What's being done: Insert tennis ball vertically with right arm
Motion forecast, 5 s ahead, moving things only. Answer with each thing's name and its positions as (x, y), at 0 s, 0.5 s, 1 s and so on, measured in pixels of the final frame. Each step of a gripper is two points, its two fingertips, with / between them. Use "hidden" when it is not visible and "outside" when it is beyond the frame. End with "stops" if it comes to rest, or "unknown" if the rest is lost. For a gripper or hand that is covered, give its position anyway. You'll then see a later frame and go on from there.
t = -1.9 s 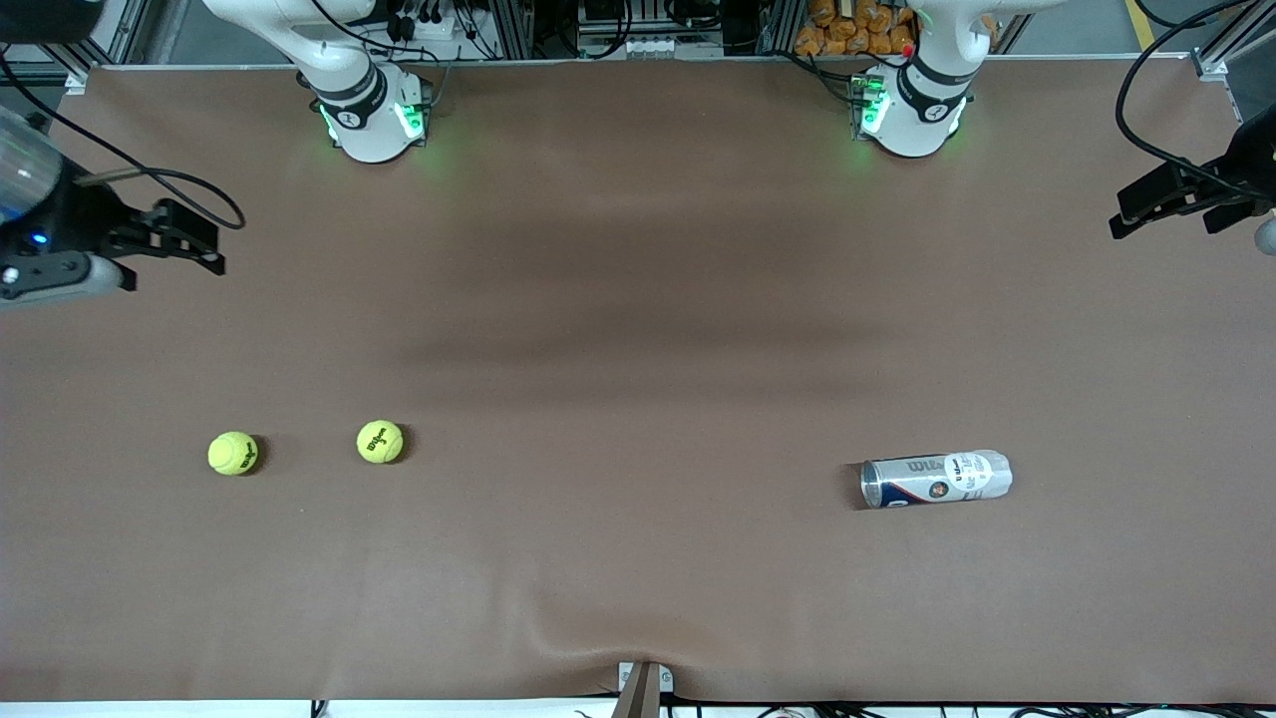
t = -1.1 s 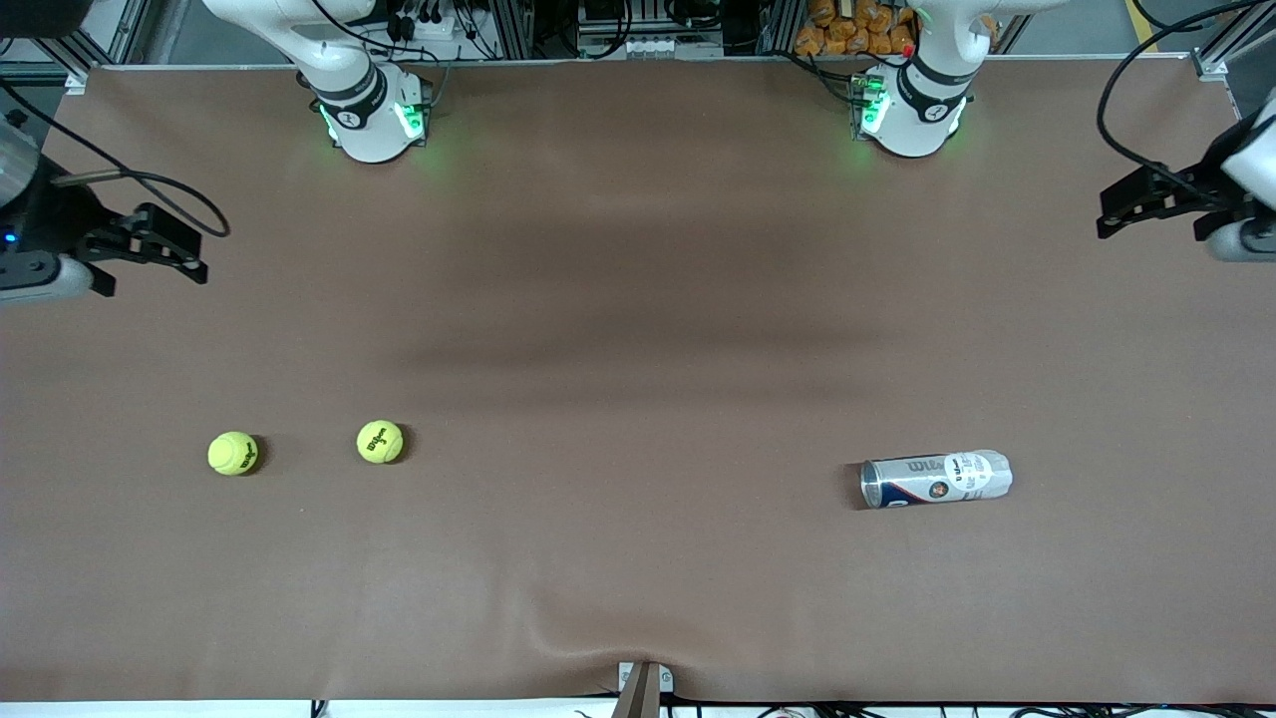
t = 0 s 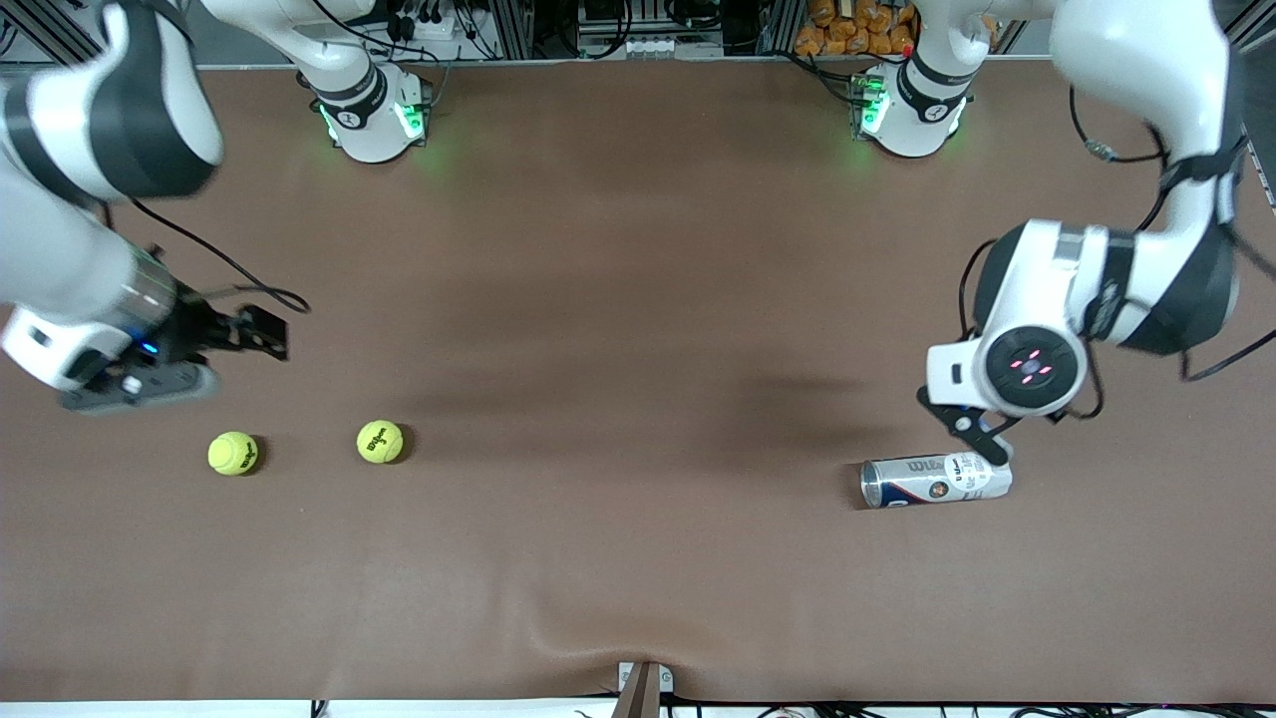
yellow tennis ball: (379, 441) (379, 441) (379, 441) (378, 441) (377, 442) (355, 433) (265, 391) (192, 354) (178, 332) (165, 310) (158, 307)
tennis ball can: (935, 479) (935, 479) (935, 479) (936, 480) (937, 482) (937, 484) (938, 489) (923, 491) (851, 482) (780, 473) (664, 448)
robot's left gripper: (982, 358)/(1036, 402) (951, 408)/(989, 459) (933, 440)/(963, 491) (929, 454)/(955, 506) (921, 460)/(945, 512) (923, 464)/(946, 515) (924, 474)/(940, 510) (923, 487)/(937, 522) (885, 479)/(904, 518) (772, 451)/(796, 489) (645, 447)/(673, 488)
robot's right gripper: (212, 369)/(286, 356) (284, 428)/(347, 415) (323, 442)/(380, 431) (349, 447)/(401, 435) (360, 449)/(405, 439) (345, 448)/(383, 441) (259, 418)/(306, 410) (165, 347)/(222, 339) (151, 320)/(210, 310) stops

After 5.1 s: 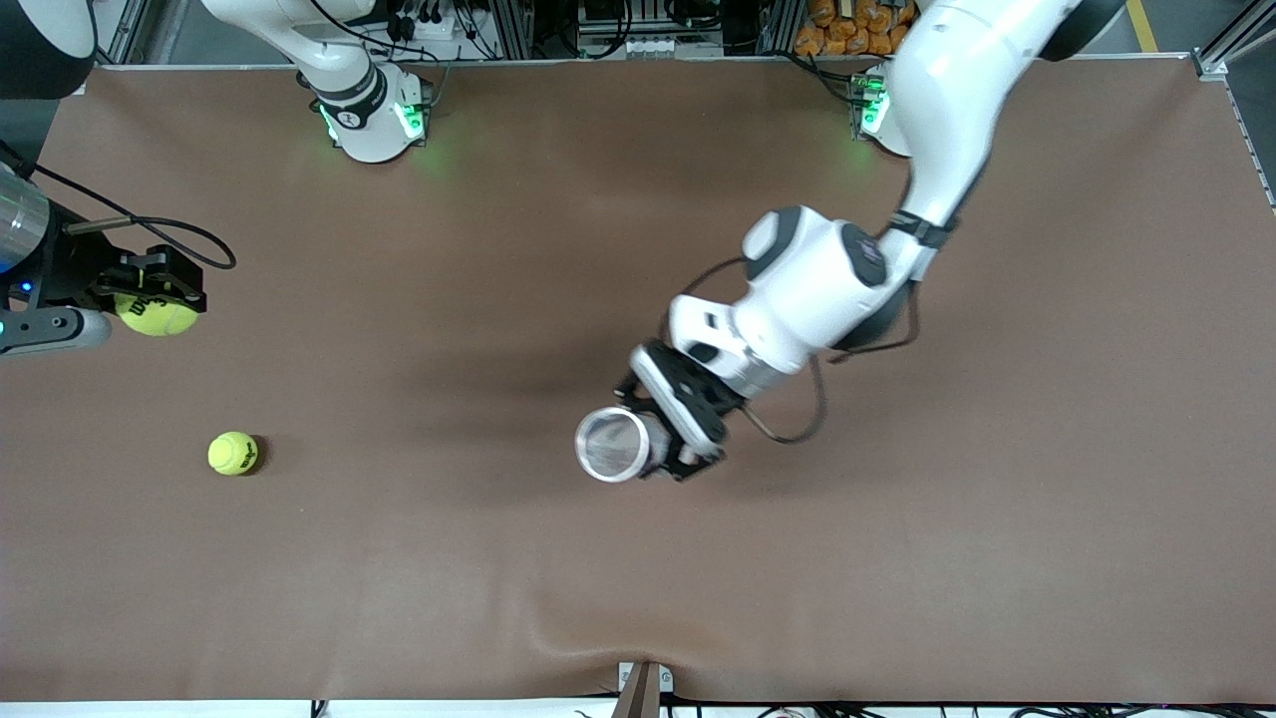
yellow tennis ball: (157, 307) (150, 307) (158, 345) (242, 393) (368, 394) (470, 389) (533, 393) (538, 396) stops
tennis ball can: (634, 441) (573, 421) (564, 414) (556, 403) stops
robot's left gripper: (611, 436)/(639, 476) (545, 420)/(575, 455) (539, 415)/(569, 445) (531, 399)/(560, 427) stops
robot's right gripper: (144, 312)/(203, 304) (136, 313)/(195, 305) (134, 343)/(193, 337) (210, 408)/(263, 401) (350, 392)/(399, 394) (453, 384)/(499, 394) (516, 380)/(559, 391) (517, 385)/(558, 396) (510, 381)/(569, 396) (457, 391)/(520, 400) (253, 422)/(323, 419)

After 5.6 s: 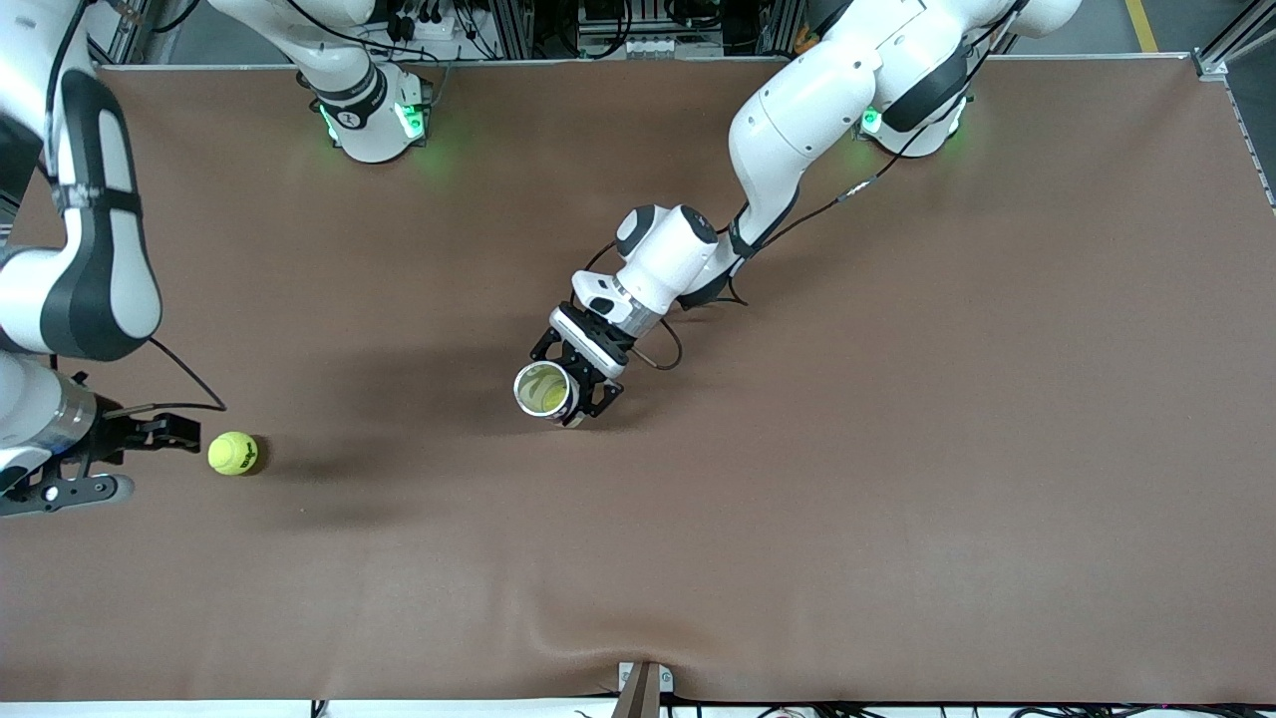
yellow tennis ball: (233, 453) (233, 453) (232, 453) (229, 450) (228, 440) (241, 426) (375, 378) (465, 349) (519, 343) (534, 354) (546, 365)
robot's right gripper: (121, 458)/(192, 447) (150, 464)/(212, 453) (184, 459)/(241, 449) (202, 454)/(250, 447) (209, 461)/(248, 454) (218, 421)/(261, 415) (361, 367)/(406, 372) (445, 334)/(487, 345) (504, 327)/(543, 342) (523, 343)/(562, 360) (523, 348)/(563, 366)

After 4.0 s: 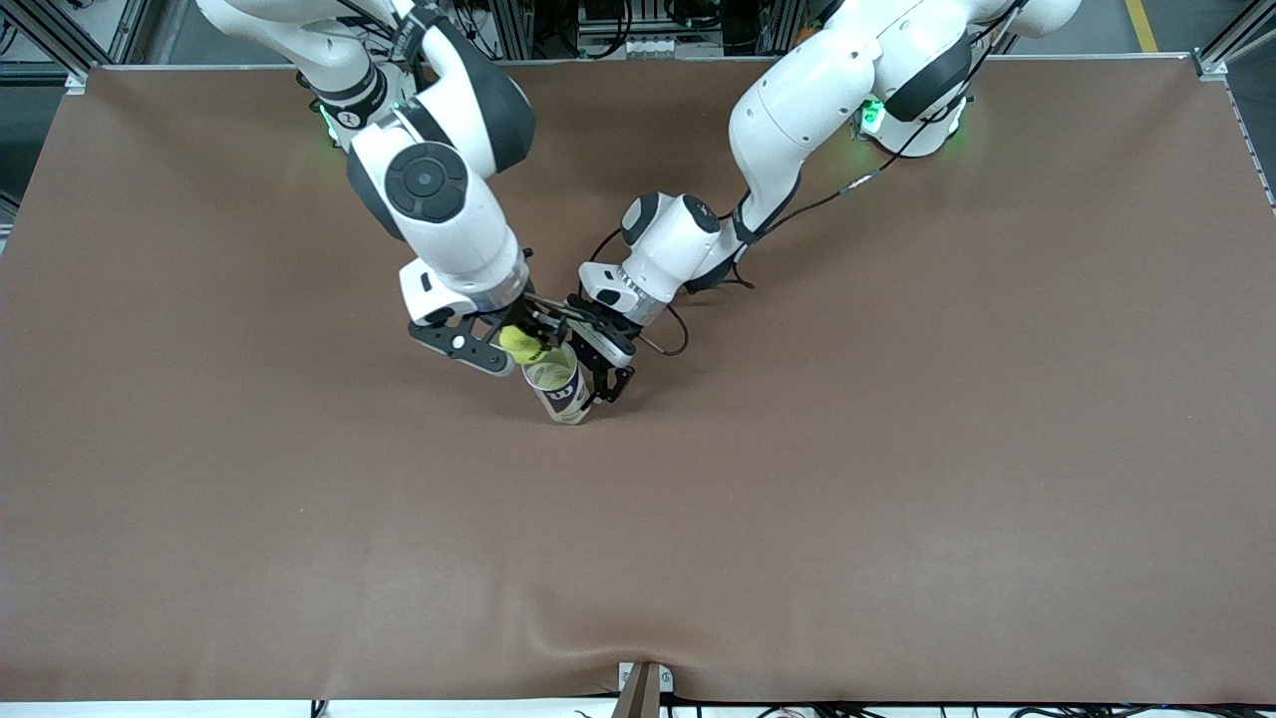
yellow tennis ball: (522, 343) (535, 354) (547, 366) (555, 373) stops
robot's left gripper: (540, 372)/(580, 408) (541, 375)/(577, 407) (541, 374)/(577, 407) (541, 374)/(578, 407) (544, 376)/(583, 410) (548, 369)/(589, 405) (558, 352)/(600, 387) (556, 336)/(598, 372) (550, 323)/(592, 362) (556, 321)/(598, 363) (578, 323)/(620, 368)
robot's right gripper: (508, 327)/(547, 343) (523, 344)/(562, 361) (521, 348)/(564, 366) (513, 348)/(567, 373) (411, 358)/(474, 378) (236, 320)/(310, 325) (142, 304)/(221, 303) (98, 285)/(186, 283) (96, 267)/(185, 267) (104, 246)/(180, 245) (108, 246)/(186, 244)

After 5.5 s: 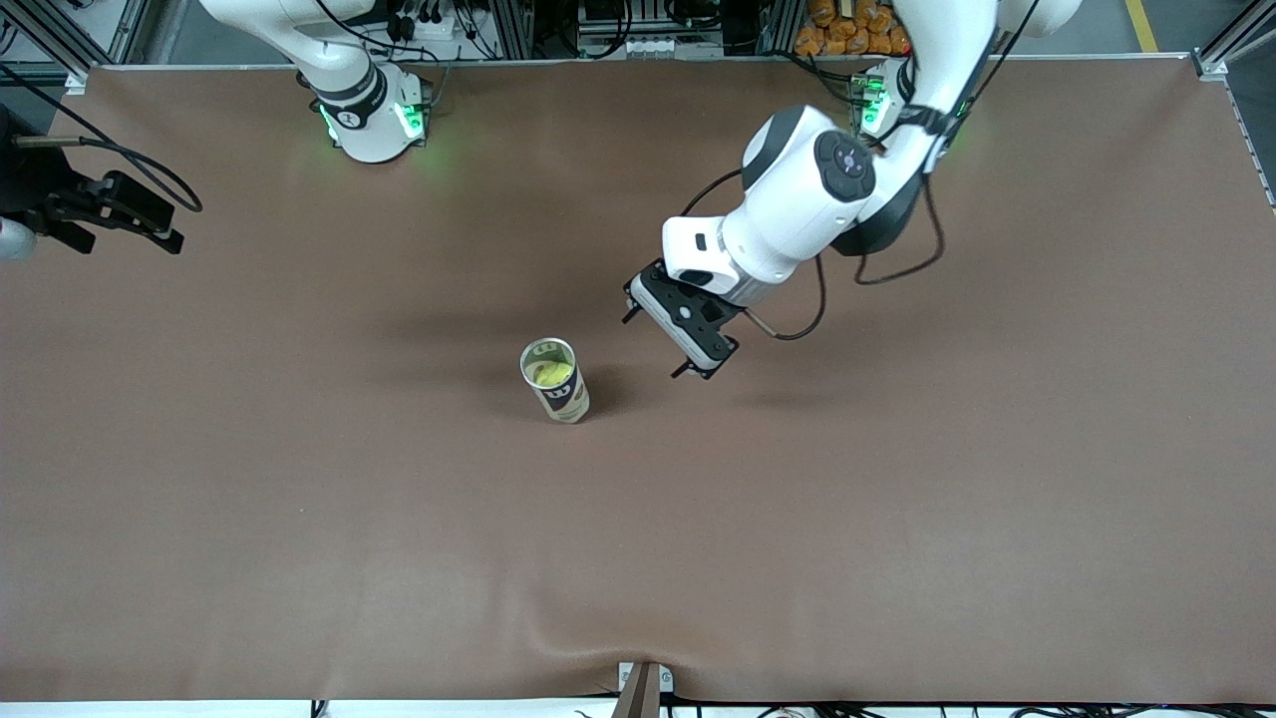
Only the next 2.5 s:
robot's left gripper: (626, 322)/(672, 371) (721, 347)/(779, 390) (906, 376)/(974, 405) (1047, 330)/(1125, 340) (1125, 229)/(1215, 234) (1130, 166)/(1225, 168)
robot's right gripper: (95, 247)/(177, 247) (87, 246)/(171, 247) (83, 249)/(168, 250) (69, 251)/(155, 253) (74, 257)/(159, 259) (76, 281)/(162, 284)

